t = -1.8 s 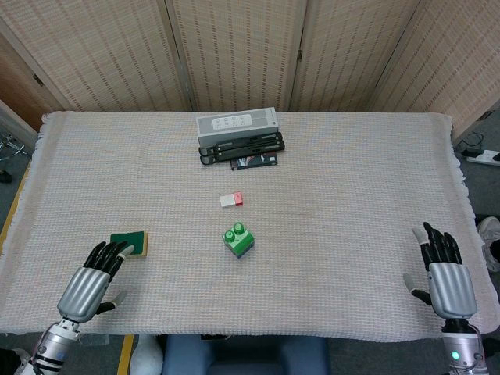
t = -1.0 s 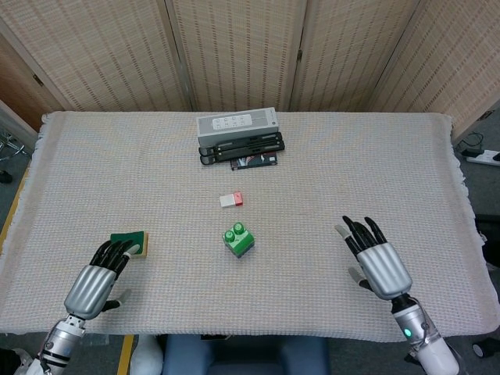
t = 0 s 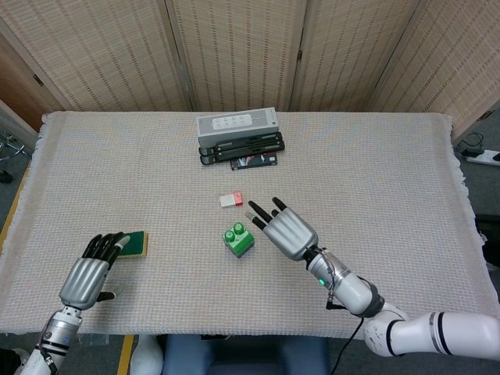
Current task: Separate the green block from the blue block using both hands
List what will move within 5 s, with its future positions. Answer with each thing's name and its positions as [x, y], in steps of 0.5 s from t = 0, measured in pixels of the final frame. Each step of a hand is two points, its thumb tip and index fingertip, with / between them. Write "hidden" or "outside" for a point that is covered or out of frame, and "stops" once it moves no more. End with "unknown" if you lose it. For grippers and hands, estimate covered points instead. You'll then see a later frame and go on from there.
green block: [238, 238] [238, 238] [238, 238] [238, 238] [238, 239] [237, 241] [234, 244] [229, 257] [224, 271] stops
blue block: [239, 245] [239, 245] [239, 245] [239, 245] [239, 245] hidden [231, 250] hidden hidden [221, 276] [223, 276]
left robot hand: [123, 284]/[129, 237] [121, 284]/[127, 236] [120, 283]/[125, 236] [118, 284]/[123, 236] [119, 284]/[125, 237] [120, 286]/[126, 238] [143, 290]/[152, 240] [176, 285]/[190, 240] [198, 277]/[216, 240] [200, 281]/[219, 247] [208, 287]/[224, 254]
right robot hand: [275, 243]/[246, 213] [262, 246]/[241, 223] [249, 250]/[224, 226] [243, 253]/[215, 229] [243, 254]/[219, 232] [242, 254]/[218, 233] [241, 257]/[214, 237] [238, 269]/[207, 252] [232, 282]/[200, 268] stops

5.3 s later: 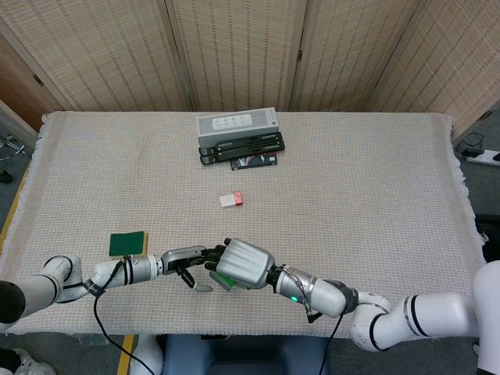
green block: [228, 273] [227, 271] [226, 267] [226, 264] [226, 260] [227, 255] [231, 246] [257, 236] [298, 235] [313, 237] [316, 237]
blue block: [225, 277] [224, 276] [221, 273] [217, 269] [214, 266] [212, 261] [212, 254] [207, 244] [192, 233] [175, 223] [159, 219]
left robot hand: [212, 289]/[226, 256] [212, 286]/[224, 254] [211, 279]/[221, 250] [210, 273]/[219, 246] [206, 270]/[217, 242] [205, 265]/[214, 239] [202, 261]/[216, 234] [196, 254]/[210, 227] [183, 245]/[196, 216] [168, 238]/[178, 208] [153, 235]/[161, 204]
right robot hand: [237, 285]/[205, 266] [235, 284]/[205, 265] [236, 279]/[208, 258] [237, 274]/[211, 251] [237, 270]/[210, 246] [237, 266]/[212, 240] [239, 259]/[217, 230] [264, 249]/[243, 223] [305, 247]/[285, 222] [320, 249]/[301, 224] [322, 249]/[303, 225]

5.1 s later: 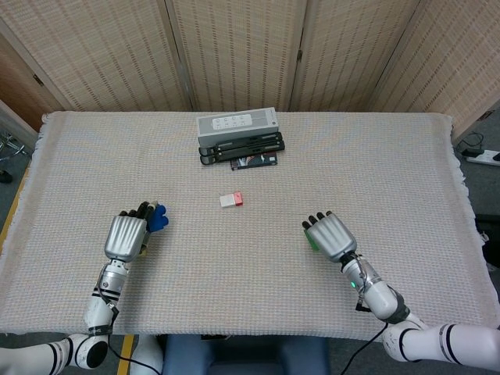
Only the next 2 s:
green block: [316, 237] [317, 229] stops
blue block: [155, 218] [178, 212] [186, 208] stops
left robot hand: [150, 234]/[157, 203] [150, 236]/[157, 201] [148, 258]/[156, 219] [128, 276]/[132, 235] [120, 281]/[125, 239]
right robot hand: [323, 249]/[304, 225] [322, 247]/[301, 215] [352, 249]/[341, 206] [371, 266]/[373, 220] [370, 272]/[372, 226]

